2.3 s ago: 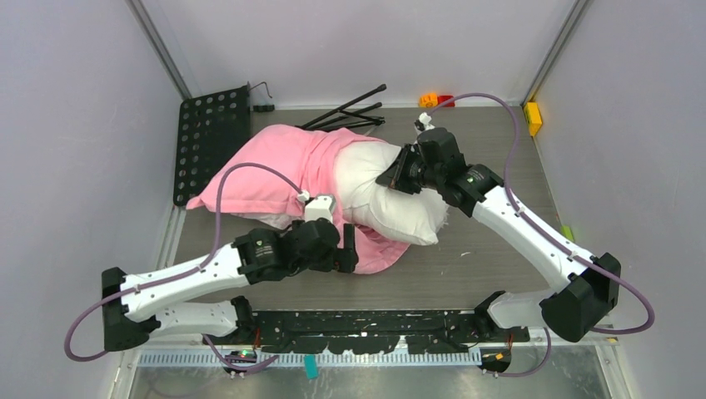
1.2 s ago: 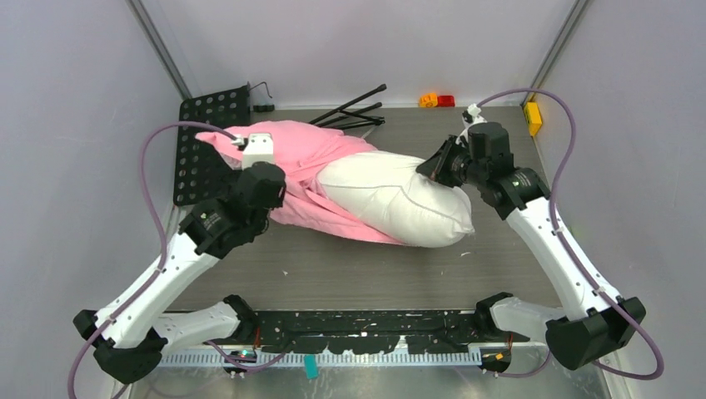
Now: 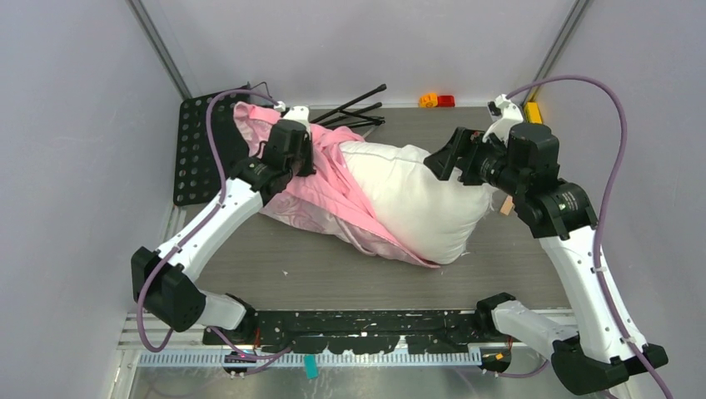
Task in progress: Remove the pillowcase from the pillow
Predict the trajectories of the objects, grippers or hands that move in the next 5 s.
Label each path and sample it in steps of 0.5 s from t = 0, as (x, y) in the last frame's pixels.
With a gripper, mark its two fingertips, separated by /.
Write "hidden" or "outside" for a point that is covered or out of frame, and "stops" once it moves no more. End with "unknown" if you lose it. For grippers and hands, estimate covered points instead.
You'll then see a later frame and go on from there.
white pillow: (381, 196) (377, 193) (373, 190) (373, 190) (375, 197) (380, 219) (389, 214) (394, 209) (396, 207) (400, 204) (406, 203)
pink pillowcase: (314, 187) (319, 182) (324, 174) (318, 168) (312, 168) (303, 177) (307, 180) (310, 183) (308, 184) (309, 198) (314, 222)
robot's left gripper: (311, 161)/(311, 161) (312, 161)/(313, 162) (306, 180)/(334, 182) (361, 223)/(396, 228) (356, 207)/(363, 205) (266, 193)/(266, 192) (288, 189)/(289, 189) (305, 193)/(305, 193) (298, 193)/(298, 193) (280, 193)/(282, 191) (324, 187)/(362, 189)
robot's right gripper: (426, 160)/(454, 161) (408, 183)/(436, 187) (409, 175)/(432, 178) (411, 175)/(430, 178) (423, 179)/(425, 179) (448, 183)/(449, 183) (430, 157)/(456, 167) (396, 169)/(430, 164) (373, 242)/(400, 225) (418, 206)/(419, 206) (411, 216)/(411, 216)

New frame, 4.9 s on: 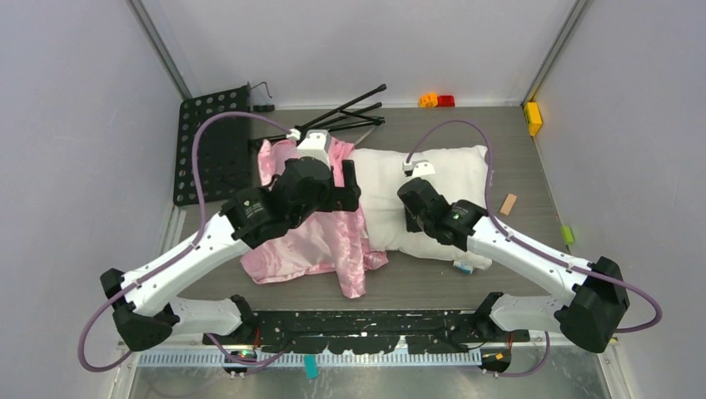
white pillow: (406, 203) (406, 203) (395, 197) (399, 197) (403, 199) (410, 197) (424, 192) (426, 192) (426, 192) (432, 194) (422, 195)
pink pillowcase: (314, 223) (312, 215) (306, 205) (309, 208) (311, 209) (316, 208) (329, 205) (334, 206) (328, 201) (336, 195) (327, 198)
robot's left gripper: (322, 188)/(359, 189) (346, 220)/(381, 225) (287, 217)/(307, 210) (285, 218)/(295, 214) (298, 221)/(307, 218) (297, 214)/(297, 214) (293, 213)/(313, 209) (327, 223)/(359, 232) (341, 208)/(380, 214) (305, 215)/(339, 212) (292, 214)/(299, 211)
robot's right gripper: (412, 216)/(412, 216) (410, 215)/(410, 215) (421, 205)/(421, 205) (418, 201)/(446, 203) (369, 213)/(401, 201) (389, 201)/(390, 201) (405, 198)/(406, 198) (403, 197)/(404, 197) (403, 197)/(403, 197) (405, 199)/(406, 199) (417, 195)/(417, 195)

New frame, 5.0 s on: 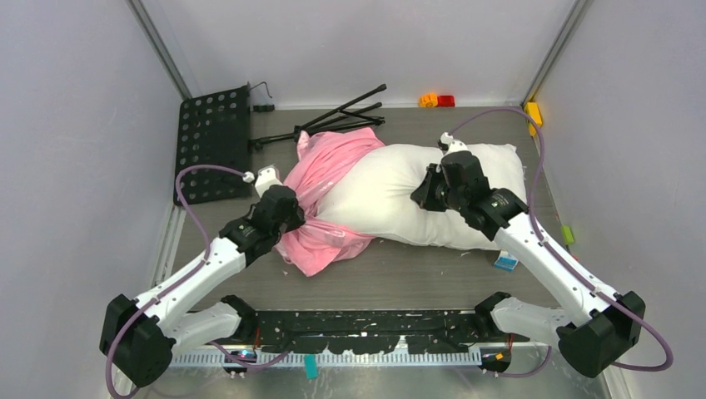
white pillow: (421, 195) (435, 196) (456, 196) (466, 190) (450, 190) (439, 184) stops
pink pillowcase: (327, 198) (332, 197) (322, 205) (297, 202) (265, 175) (266, 171) (261, 168) stops
robot's left gripper: (293, 213)/(299, 211) (301, 208)/(304, 207) (260, 219)/(261, 218) (237, 166)/(238, 165) (218, 111)/(253, 97) (235, 160)/(269, 151) (251, 191)/(282, 186) (244, 196)/(275, 194) stops
robot's right gripper: (417, 195)/(418, 195) (443, 185)/(444, 185) (516, 173)/(517, 173) (489, 150)/(490, 150) (436, 95)/(468, 105) (460, 153)/(491, 161) (485, 179)/(514, 192) (473, 175)/(500, 184) stops

